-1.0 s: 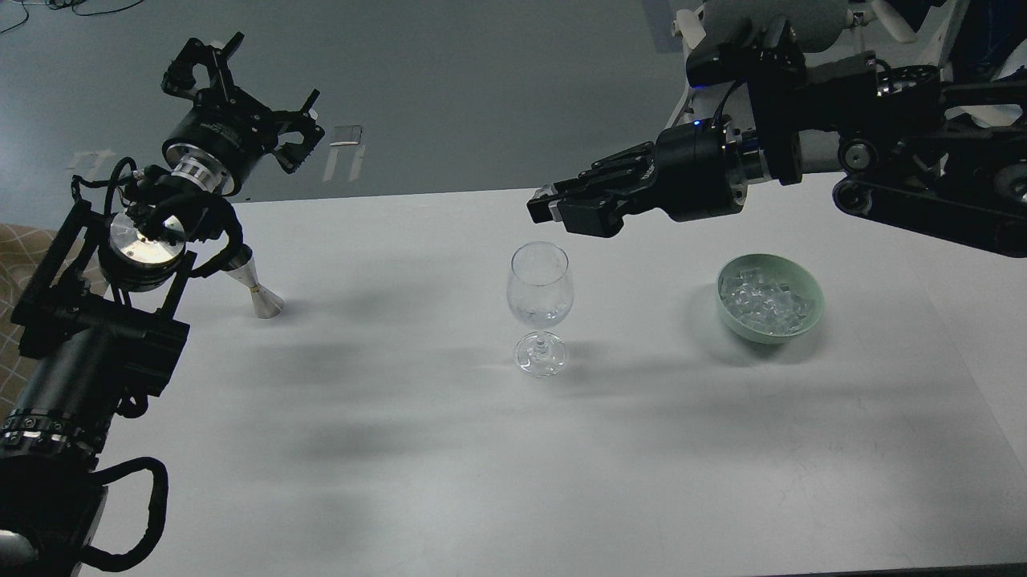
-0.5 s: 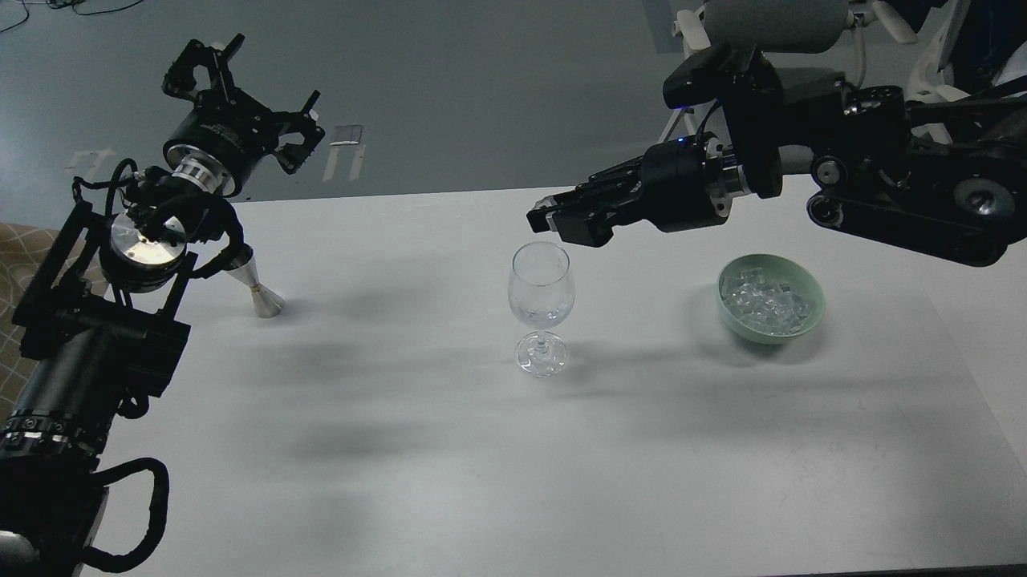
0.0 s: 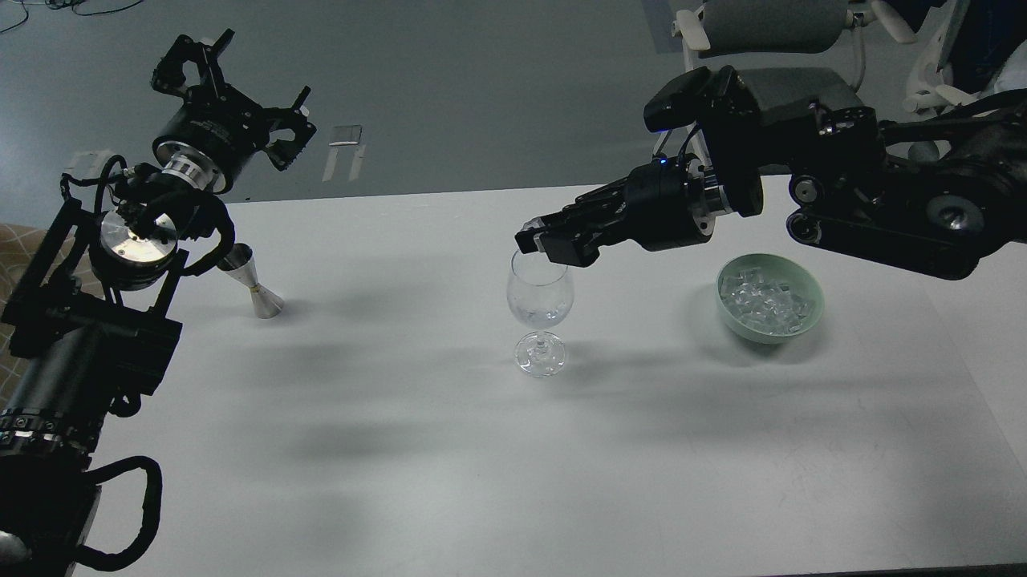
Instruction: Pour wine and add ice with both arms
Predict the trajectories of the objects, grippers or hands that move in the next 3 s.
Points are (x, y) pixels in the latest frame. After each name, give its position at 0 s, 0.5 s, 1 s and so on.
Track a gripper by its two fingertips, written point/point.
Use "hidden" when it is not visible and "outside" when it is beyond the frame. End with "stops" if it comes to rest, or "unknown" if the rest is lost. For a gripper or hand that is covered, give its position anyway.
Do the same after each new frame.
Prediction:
clear ice cube: (533, 231) (532, 258) (539, 290) (542, 303) stops
robot's left gripper: (228, 33)/(301, 85) (228, 31)/(301, 84) (217, 29)/(291, 82) (212, 34)/(286, 87) (216, 24)/(289, 82) (200, 23)/(277, 78) unknown
robot's right gripper: (524, 247)/(530, 241) (519, 251)/(534, 235) (513, 253)/(549, 217) (494, 47)/(540, 42) outside outside unknown

